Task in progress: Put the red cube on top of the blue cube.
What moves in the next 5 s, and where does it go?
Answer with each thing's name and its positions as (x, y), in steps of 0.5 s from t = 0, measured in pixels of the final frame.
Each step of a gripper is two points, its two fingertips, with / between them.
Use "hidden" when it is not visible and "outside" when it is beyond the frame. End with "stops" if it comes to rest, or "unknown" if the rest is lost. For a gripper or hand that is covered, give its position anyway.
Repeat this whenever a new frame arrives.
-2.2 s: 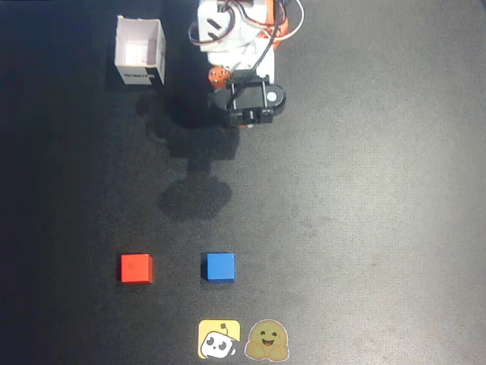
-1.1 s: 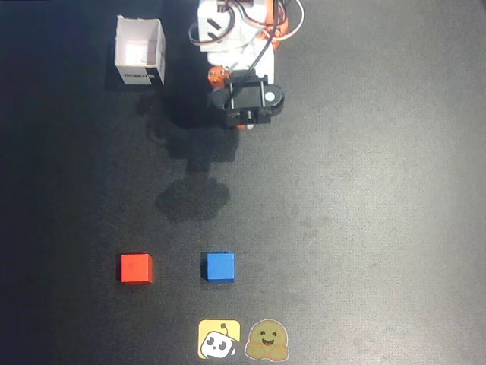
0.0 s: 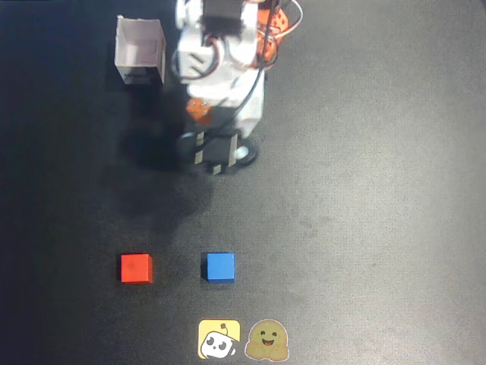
gripper: (232, 148)/(232, 148) (176, 162)/(176, 162) (151, 182)/(150, 182) (141, 214)/(130, 212) (150, 237)/(114, 230) (152, 244)/(114, 236) (151, 254)/(113, 249) (150, 258)/(112, 258) (149, 264)/(110, 264) (153, 268)/(119, 268) (154, 269)/(132, 268)

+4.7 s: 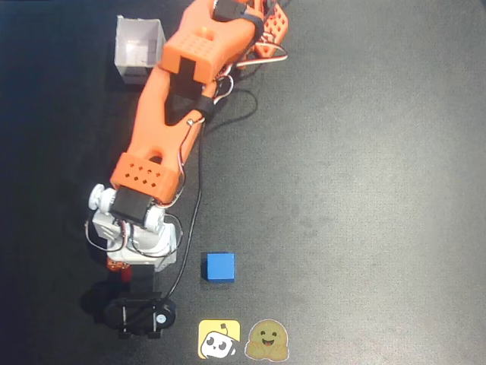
red cube: (137, 268) (141, 269) (138, 266) (145, 268) (182, 265) (208, 264) hidden hidden hidden hidden hidden
gripper: (154, 269)/(122, 268) (154, 269)/(134, 268) (152, 265)/(132, 264) (157, 266)/(136, 264) (194, 267)/(172, 265) (223, 263)/(202, 262) (228, 261)/(207, 260) (230, 261)/(209, 259) (232, 262)/(211, 260) (234, 262)/(213, 261) (237, 264)/(214, 263)

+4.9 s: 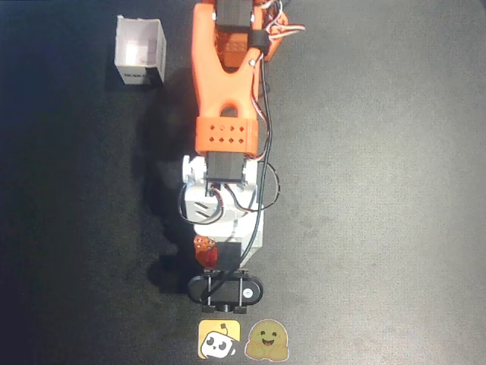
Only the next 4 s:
gripper: (237, 264)/(214, 262) (237, 263)/(213, 261) (236, 264)/(203, 260) (234, 261)/(199, 256) (235, 206)/(235, 206) (239, 153)/(239, 153) (241, 121)/(241, 121) stops

